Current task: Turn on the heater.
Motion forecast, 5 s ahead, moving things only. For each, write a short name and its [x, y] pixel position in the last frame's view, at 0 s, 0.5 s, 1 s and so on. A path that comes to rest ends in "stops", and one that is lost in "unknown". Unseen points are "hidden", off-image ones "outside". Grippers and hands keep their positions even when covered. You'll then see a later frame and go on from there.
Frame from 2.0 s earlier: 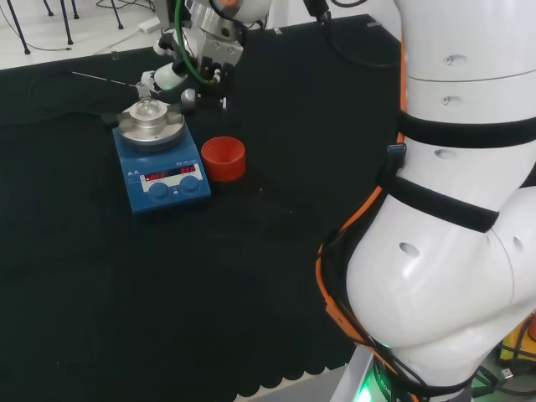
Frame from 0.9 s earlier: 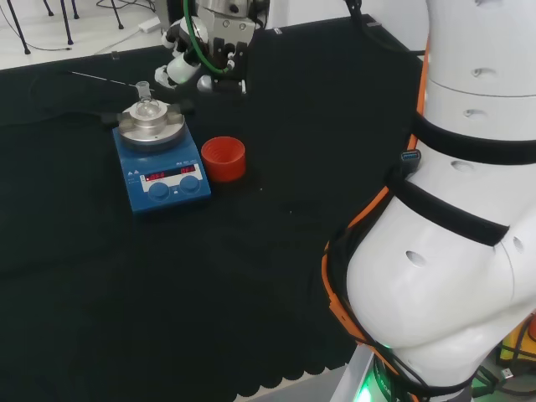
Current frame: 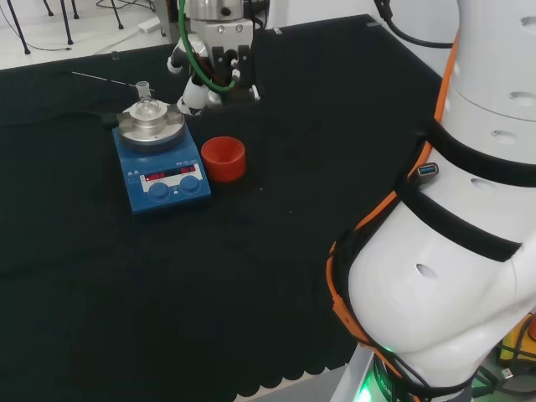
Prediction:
robot's hand: [196, 103] [202, 112] [199, 109] [186, 125] [186, 136] [188, 146] [182, 157] [182, 165] [183, 166] stops

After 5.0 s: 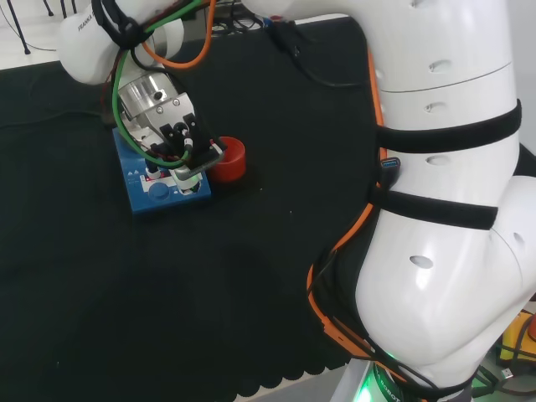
robot's hand: [184, 169] [188, 172] [189, 176] [188, 178] [187, 180] [188, 180] [187, 181] [188, 178] [187, 180] [187, 181] [190, 176]

